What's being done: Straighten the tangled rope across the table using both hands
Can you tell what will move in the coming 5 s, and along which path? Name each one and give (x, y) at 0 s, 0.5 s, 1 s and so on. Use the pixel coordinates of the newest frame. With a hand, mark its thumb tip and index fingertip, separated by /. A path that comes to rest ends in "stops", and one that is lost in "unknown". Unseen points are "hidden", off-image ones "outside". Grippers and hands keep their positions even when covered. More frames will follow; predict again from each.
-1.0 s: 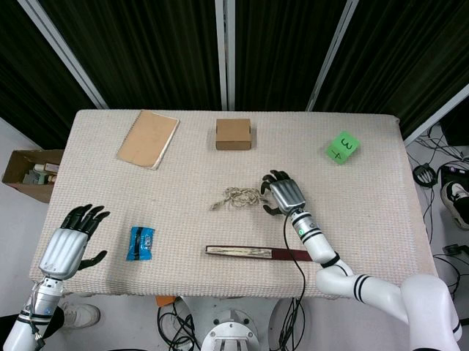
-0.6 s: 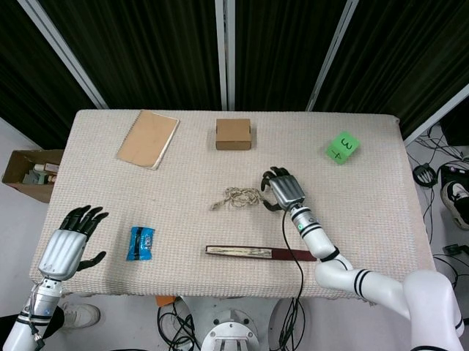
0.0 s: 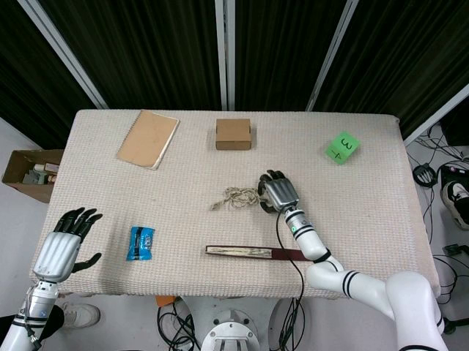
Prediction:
beige rope: (240, 197) (240, 197) (240, 197) (242, 195) (262, 192) (274, 192) (275, 192) (276, 192) (276, 192) (275, 192) (262, 194)
left hand: (100, 254)/(102, 215) (100, 254)/(101, 216) (100, 254)/(101, 215) (106, 246)/(110, 208) (152, 223)/(159, 193) (205, 212)/(212, 193) (222, 205)/(226, 194) (222, 202)/(225, 195) (221, 201)/(224, 196) (213, 197)/(215, 193) (168, 188)/(169, 184)
right hand: (262, 202)/(260, 194) (263, 199)/(263, 194) (265, 197)/(266, 192) (276, 190)/(278, 186) (316, 180)/(318, 176) (336, 177)/(338, 173) (334, 178)/(337, 173) (334, 178)/(336, 173) (334, 178)/(336, 174) (339, 180)/(341, 176) (355, 183)/(357, 179)

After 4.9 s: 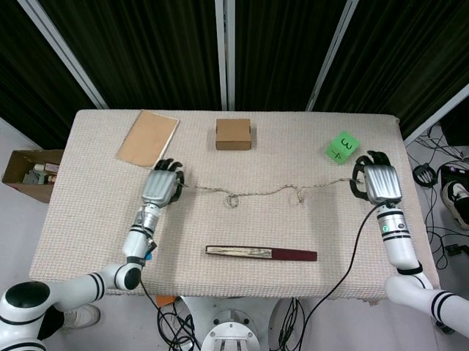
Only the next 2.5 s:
beige rope: (267, 193) (242, 197) (240, 194) (237, 202) stops
left hand: (181, 187)/(182, 183) (116, 192)/(116, 189) (109, 195)/(110, 192) (109, 197)/(110, 189) (95, 205)/(91, 178) (56, 223)/(49, 192)
right hand: (352, 181)/(354, 178) (369, 188)/(372, 184) (370, 196)/(373, 192) (367, 203)/(371, 193) (382, 210)/(391, 174) (416, 230)/(432, 189)

